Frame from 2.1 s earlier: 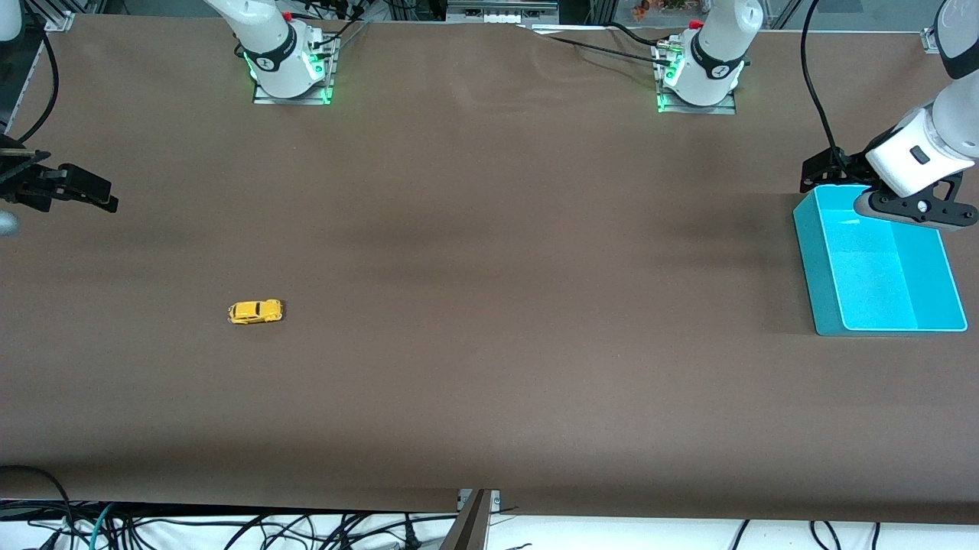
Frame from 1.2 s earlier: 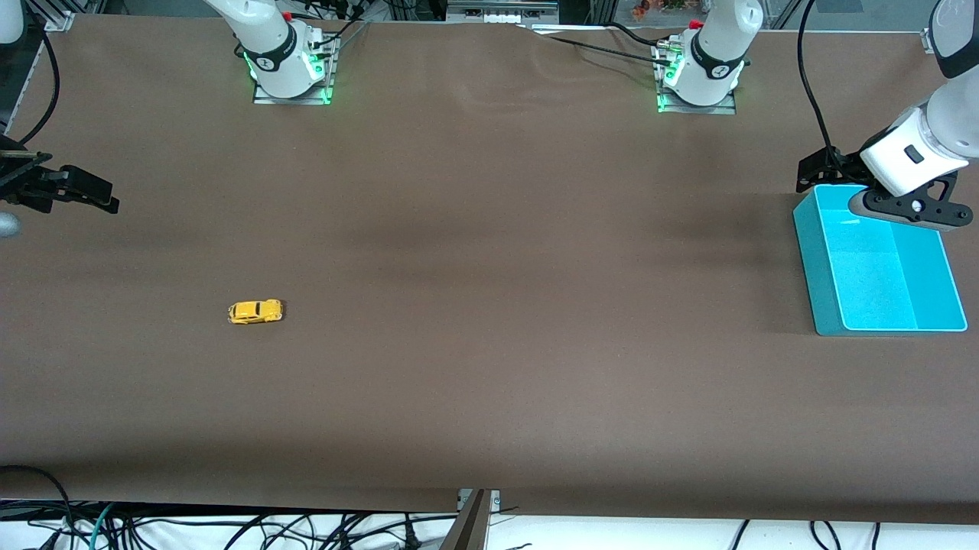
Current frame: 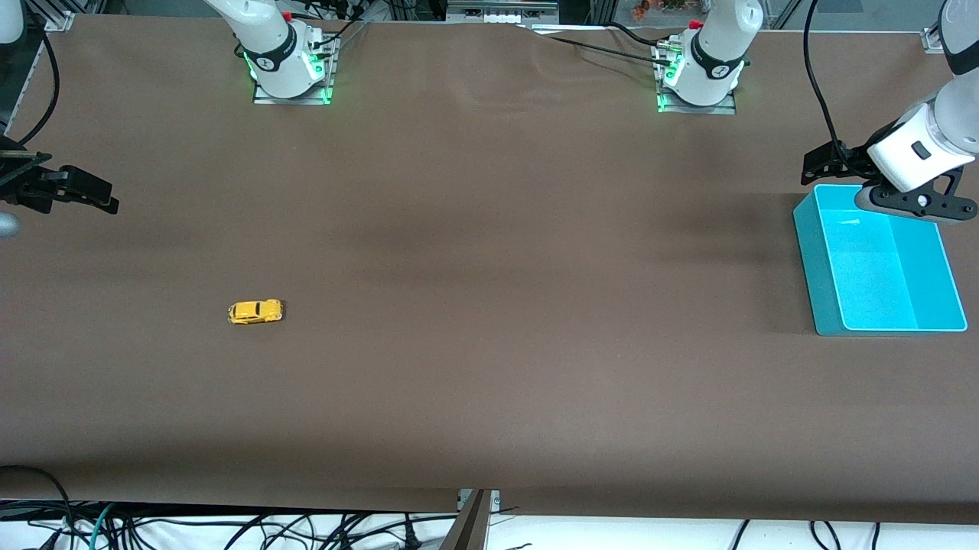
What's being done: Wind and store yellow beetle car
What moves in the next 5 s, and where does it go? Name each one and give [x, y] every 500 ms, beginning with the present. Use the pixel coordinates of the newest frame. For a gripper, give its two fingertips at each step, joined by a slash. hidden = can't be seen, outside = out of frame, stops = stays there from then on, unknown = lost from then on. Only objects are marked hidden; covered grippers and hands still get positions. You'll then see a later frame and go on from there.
robot's right gripper: [52, 207]/[113, 207] [52, 207]/[113, 208] [53, 207]/[113, 208] [62, 213]/[121, 213] [120, 248]/[175, 239] [155, 290]/[198, 259] [195, 315]/[218, 274] [218, 335]/[229, 294] [235, 333]/[242, 294] stops

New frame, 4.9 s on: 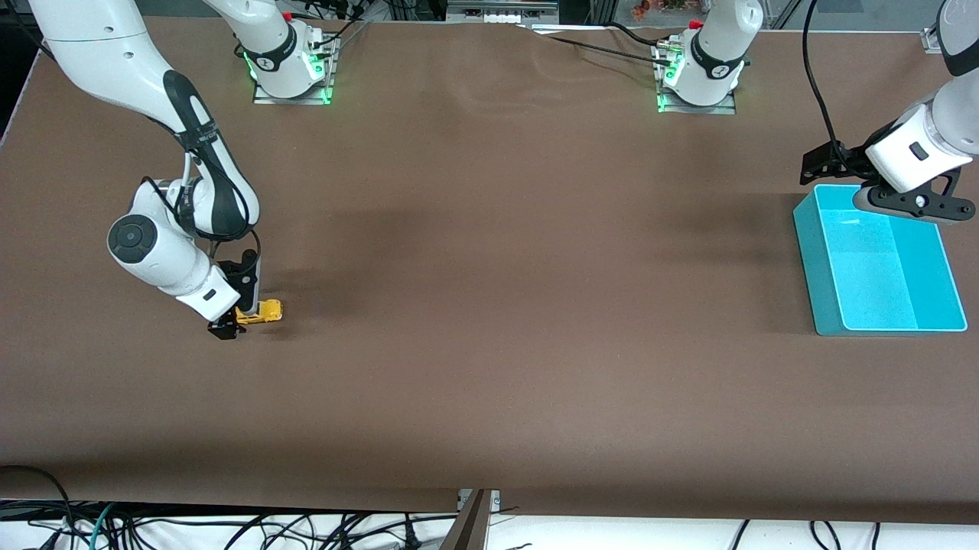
yellow beetle toy car: [255, 312] [255, 312] [257, 312] [259, 313] [258, 313] [248, 313] [232, 312] [219, 312] [207, 311] [196, 310] [221, 310]
robot's right gripper: [240, 330]/[244, 292] [242, 326]/[245, 296] [244, 320]/[246, 304] [246, 320]/[249, 304] [247, 320]/[249, 304] [234, 320]/[237, 304] [217, 319]/[220, 303] [204, 318]/[207, 303] [193, 318]/[196, 302] [183, 317]/[186, 302] [182, 318]/[186, 300]

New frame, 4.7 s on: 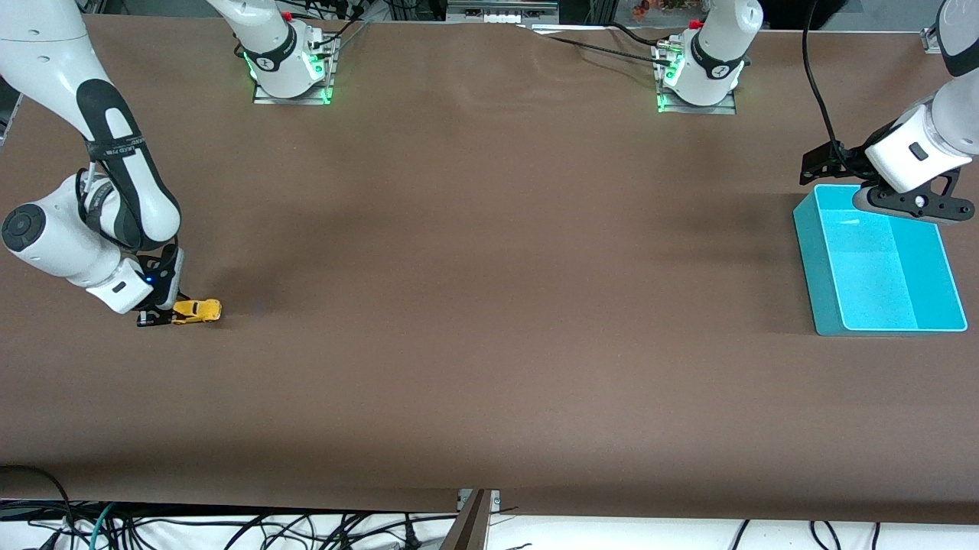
yellow beetle toy car: [194, 310] [242, 310] [333, 311] [488, 315] [643, 318] [736, 320] [763, 321] stops
robot's left gripper: [804, 179]/[859, 188] [804, 179]/[859, 188] [804, 179]/[859, 188] [804, 179]/[859, 188] [803, 180]/[858, 189] [799, 205]/[852, 213] [786, 229]/[835, 238] [766, 242]/[807, 261] [768, 247]/[795, 282] [765, 268]/[776, 307] [767, 286]/[776, 325]
robot's right gripper: [181, 317]/[184, 301] [188, 321]/[194, 293] [164, 347]/[174, 303] [163, 339]/[183, 293] [143, 302]/[177, 260] [133, 281]/[181, 252] [111, 251]/[167, 234] [58, 232]/[125, 218] [52, 210]/[119, 204] [59, 206]/[124, 201] [59, 206]/[124, 202]

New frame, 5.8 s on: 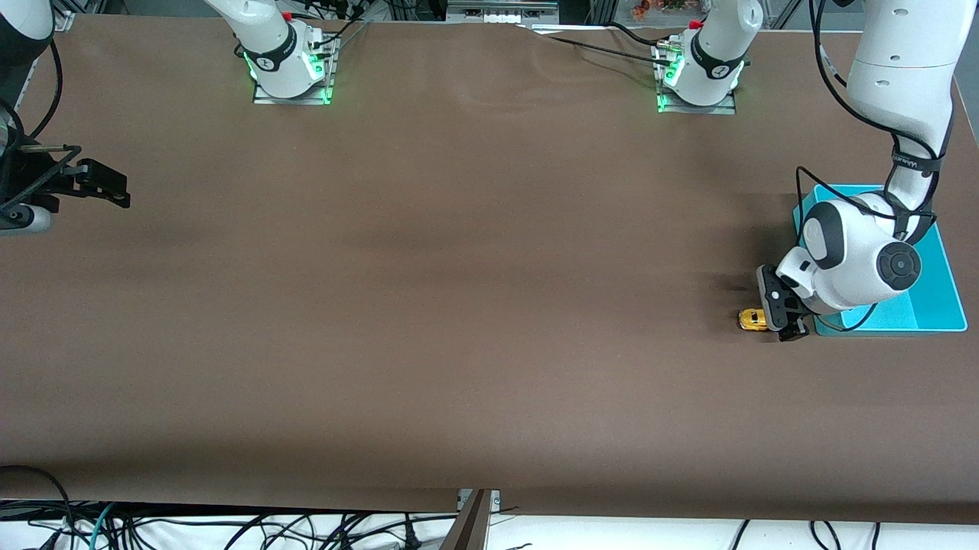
yellow beetle toy car: [763, 321] [768, 313] [783, 298] [833, 265] [877, 233] [876, 223] [863, 226] [851, 230] stops
robot's left gripper: [762, 289]/[770, 328] [765, 302]/[770, 322] [785, 289]/[790, 309] [830, 249]/[839, 270] [893, 212]/[901, 233] [874, 215]/[880, 234] [854, 226]/[858, 244] [846, 221]/[849, 239] [841, 218]/[846, 241] [850, 202]/[857, 239] [871, 194]/[886, 236]

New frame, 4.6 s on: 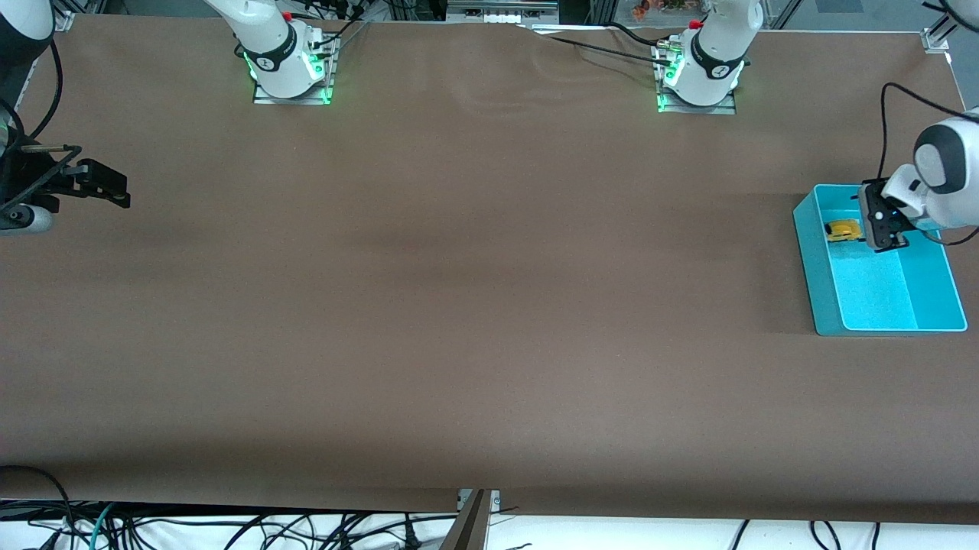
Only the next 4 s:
robot's left gripper: [854, 200]/[862, 238] [870, 194]/[887, 235] [850, 194]/[884, 231] [806, 202]/[858, 227] [788, 203]/[848, 219] [769, 205]/[828, 209] [777, 202]/[838, 206] [794, 202]/[856, 207] [804, 193]/[864, 199]

